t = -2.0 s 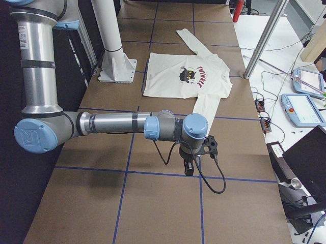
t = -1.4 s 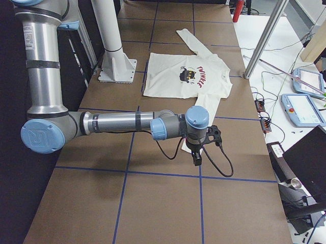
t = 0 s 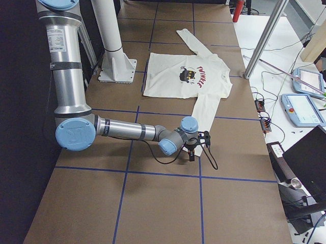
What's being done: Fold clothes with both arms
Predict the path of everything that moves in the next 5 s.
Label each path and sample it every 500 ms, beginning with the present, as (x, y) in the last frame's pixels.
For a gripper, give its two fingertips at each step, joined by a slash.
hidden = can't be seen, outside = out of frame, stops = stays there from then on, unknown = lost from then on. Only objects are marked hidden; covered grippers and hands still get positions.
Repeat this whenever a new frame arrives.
white long-sleeved shirt: (191, 80) (191, 80) (191, 80) (191, 80) (191, 80) (190, 79) (189, 76) (188, 75) stops
robot's right gripper: (190, 145)/(192, 159) (190, 148)/(191, 160) (190, 147)/(191, 157) (191, 150)/(191, 152) (194, 145)/(194, 145) (202, 118)/(202, 118) (213, 77)/(213, 77) (203, 42)/(203, 42) (189, 43)/(189, 44) (188, 46)/(188, 46) (185, 38)/(186, 44)

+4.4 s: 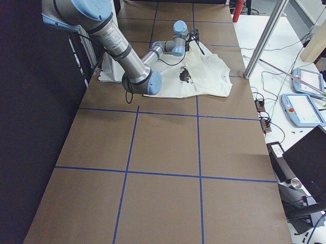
robot's left gripper: outside outside outside (191, 1)/(191, 6) (181, 17)/(185, 20) (180, 23)/(183, 27) (181, 27)/(184, 31) (181, 28)/(184, 32) (182, 29)/(184, 32) stops
robot's right gripper: (188, 47)/(188, 47) (186, 39)/(186, 44) (186, 37)/(187, 47) (193, 50)/(193, 60) (199, 74)/(201, 84) (200, 82)/(202, 93) stops

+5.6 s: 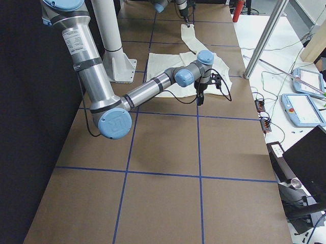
robot's left gripper: (188, 27)/(189, 27) (199, 26)/(199, 26) (202, 28)/(202, 28) (198, 48)/(199, 48) (199, 71)/(199, 71) (194, 79)/(197, 82) (194, 70)/(197, 74) (189, 46)/(190, 51) (182, 29)/(181, 34) (180, 27)/(179, 32) (180, 27)/(179, 32)
robot's right gripper: (197, 93)/(199, 105) (194, 105)/(194, 117) (193, 108)/(194, 120) (193, 108)/(193, 121) (194, 109)/(193, 121) (194, 107)/(194, 119) (192, 102)/(192, 114) (177, 90)/(175, 101) (156, 89)/(154, 99) (146, 90)/(143, 100) (145, 92)/(143, 99)

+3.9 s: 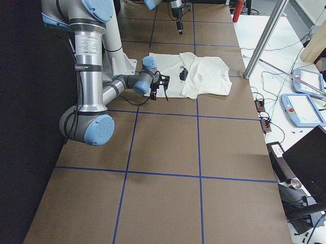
robot's left gripper: (183, 30)/(182, 35) (180, 27)/(179, 32) (180, 27)/(179, 32) (180, 27)/(179, 32) (180, 27)/(179, 32) (180, 28)/(179, 32) (171, 34)/(172, 38) (153, 46)/(155, 51) (151, 51)/(153, 56) stops
robot's right gripper: (159, 89)/(156, 100) (146, 90)/(144, 100) (145, 92)/(143, 99) (147, 94)/(146, 98) (147, 95)/(147, 97) (147, 94)/(147, 95) (148, 88)/(148, 89) (149, 84)/(149, 84) stops

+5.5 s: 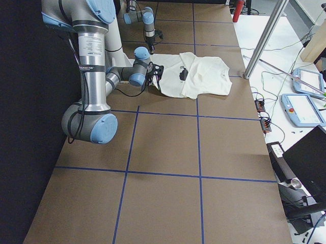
white long-sleeved shirt: (190, 75) (190, 75) (190, 75) (190, 75) (190, 75) (190, 75) (190, 75) (190, 75) (185, 74) (180, 73) (174, 72)
robot's left gripper: (152, 54)/(152, 55) (152, 54)/(152, 54) (151, 48)/(151, 48) (150, 50)/(151, 51) (150, 50)/(152, 55) (150, 51)/(152, 56) (150, 53)/(151, 56) (151, 54)/(151, 54) (150, 48)/(150, 48) (142, 39)/(142, 39) (135, 37)/(135, 38)
robot's right gripper: (152, 83)/(152, 83) (152, 84)/(152, 84) (151, 84)/(151, 84) (151, 84)/(151, 84) (151, 84)/(151, 84) (152, 84)/(151, 84) (152, 84)/(152, 84) (152, 83)/(152, 84) (150, 82)/(150, 82) (140, 80)/(140, 81) (134, 79)/(134, 79)

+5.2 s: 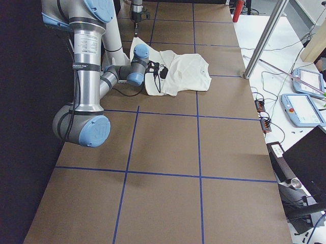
white long-sleeved shirt: (172, 71) (179, 71) (185, 71) (189, 71) (189, 72) (190, 72) (190, 72) stops
robot's left gripper: (136, 37)/(136, 37) (158, 37)/(158, 37) (182, 37)/(182, 37) (195, 41)/(195, 42) (197, 45)/(197, 45) (198, 45)/(198, 45) (197, 43)/(199, 45) (194, 37)/(198, 41) (193, 35)/(197, 38) stops
robot's right gripper: (143, 78)/(143, 78) (174, 72)/(174, 72) (200, 76)/(200, 76) (210, 82)/(210, 83) (211, 86)/(211, 86) (209, 84)/(209, 84) (208, 83)/(207, 87) (195, 80)/(192, 90) (180, 84)/(177, 95) (178, 87)/(176, 94) (173, 90)/(173, 91)

